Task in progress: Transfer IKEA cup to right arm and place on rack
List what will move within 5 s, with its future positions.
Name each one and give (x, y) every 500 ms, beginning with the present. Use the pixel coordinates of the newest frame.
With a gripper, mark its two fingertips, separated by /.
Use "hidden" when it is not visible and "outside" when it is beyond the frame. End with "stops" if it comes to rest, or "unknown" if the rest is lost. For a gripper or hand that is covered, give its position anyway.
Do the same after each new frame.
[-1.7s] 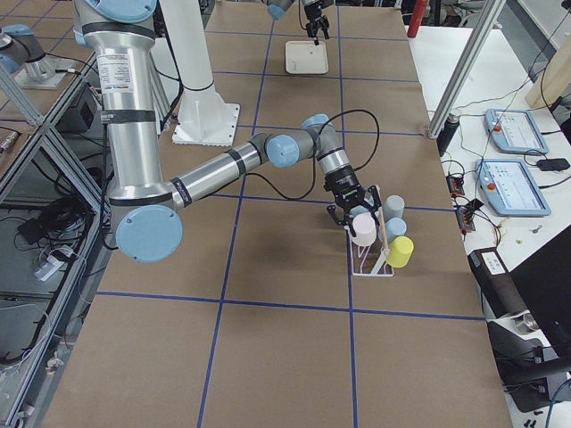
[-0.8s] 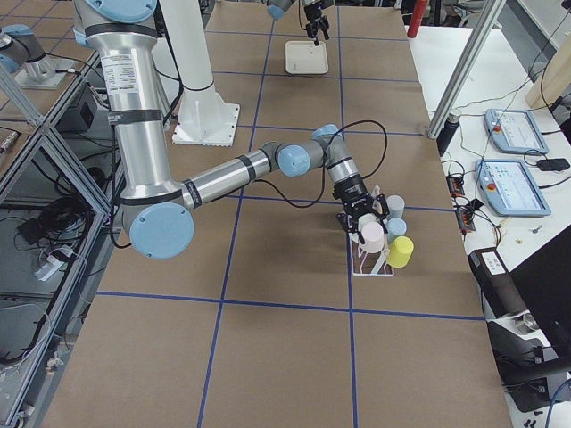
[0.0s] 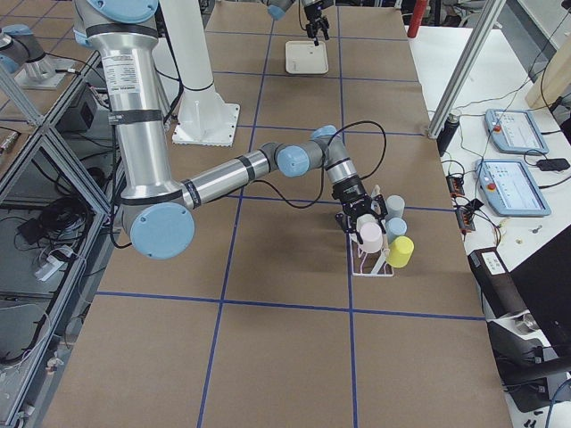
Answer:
pink cup: (369, 235) (367, 236) (366, 238) (367, 241) stops
robot's right gripper: (364, 244)/(384, 235) (361, 244)/(381, 235) (360, 246)/(379, 237) (359, 247)/(378, 238) (355, 247)/(380, 235) (355, 242)/(382, 229) (354, 242)/(386, 234) (342, 261)/(374, 268) (316, 278)/(329, 303) (290, 287)/(293, 319) (286, 295)/(286, 327)

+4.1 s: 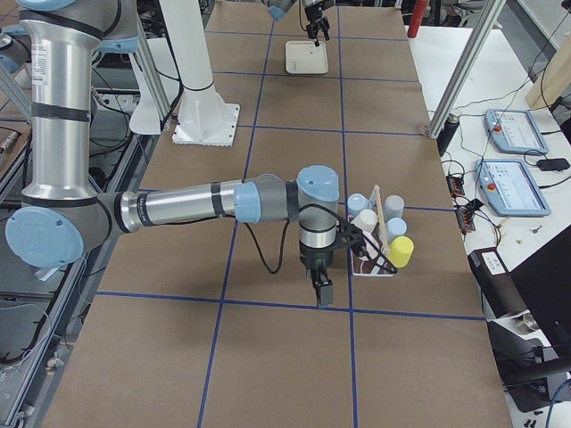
robot's left gripper: (328, 43)/(318, 49) (327, 43)/(318, 48) (327, 36)/(318, 43) (336, 11)/(327, 21) outside outside outside outside stops
robot's right gripper: (312, 279)/(323, 306) (289, 290)/(290, 322) (286, 295)/(286, 327) (286, 295)/(286, 327) (286, 295)/(286, 327) (285, 295)/(286, 328) (286, 294)/(286, 327) (286, 294)/(286, 327) (286, 292)/(286, 325) stops

